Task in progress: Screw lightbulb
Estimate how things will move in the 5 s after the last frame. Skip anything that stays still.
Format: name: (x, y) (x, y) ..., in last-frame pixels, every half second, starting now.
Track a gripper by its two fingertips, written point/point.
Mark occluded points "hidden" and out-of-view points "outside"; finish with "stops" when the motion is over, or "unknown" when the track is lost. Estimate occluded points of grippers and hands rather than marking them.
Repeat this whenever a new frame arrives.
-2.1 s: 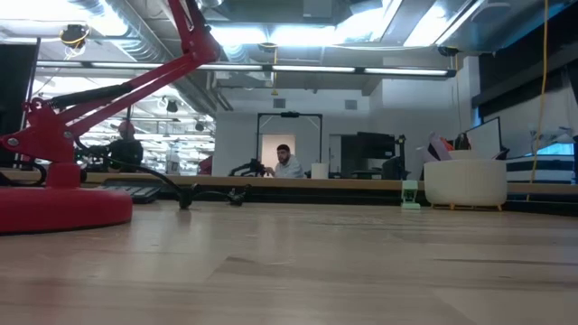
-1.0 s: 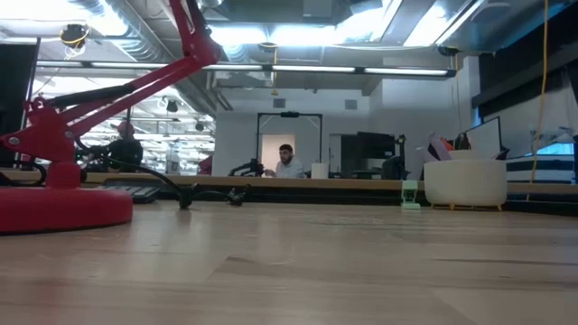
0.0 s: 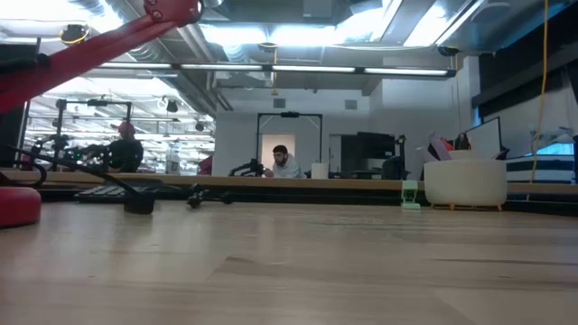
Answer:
red desk lamp: (59, 110) (63, 114) (68, 117) (70, 117) (67, 114) stops

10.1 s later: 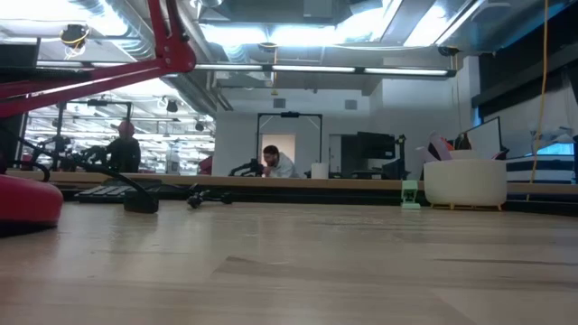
red desk lamp: (66, 114) (67, 116) (62, 111) (58, 108) (58, 108) (59, 109) (64, 113) (75, 123) stops
robot's right gripper: outside outside outside outside outside/(197, 33) outside/(67, 140) outside/(8, 179) (41, 217)/(95, 208) (39, 216)/(95, 210) (36, 215)/(93, 210) (33, 212)/(92, 208)

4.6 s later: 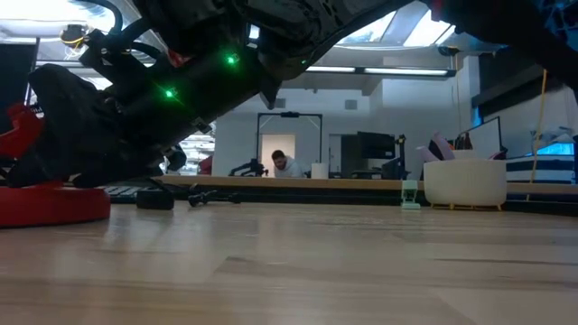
robot's right gripper: (36, 215)/(93, 210) (34, 212)/(92, 208) (33, 210)/(92, 207) (27, 203)/(88, 201) (26, 203)/(87, 201) (1, 165)/(68, 173) (12, 174)/(74, 176) (28, 165)/(81, 168) (75, 125)/(111, 134) (159, 69)/(168, 91) outside

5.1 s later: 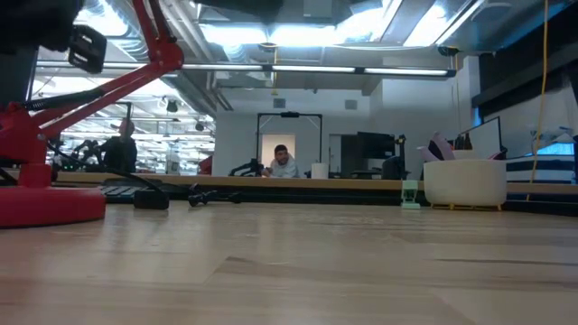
robot's left gripper: (81, 2)/(80, 2) (105, 27)/(105, 26) (108, 30)/(107, 30) (111, 38)/(110, 38) (112, 33)/(111, 32) (105, 44)/(104, 43) (123, 56)/(122, 55) stops
robot's right gripper: outside outside (389, 3)/(374, 39) (430, 40)/(412, 68) (455, 33)/(436, 62) (452, 63)/(435, 89) (451, 69)/(434, 94) (450, 72)/(435, 97) (483, 60)/(445, 88) stops

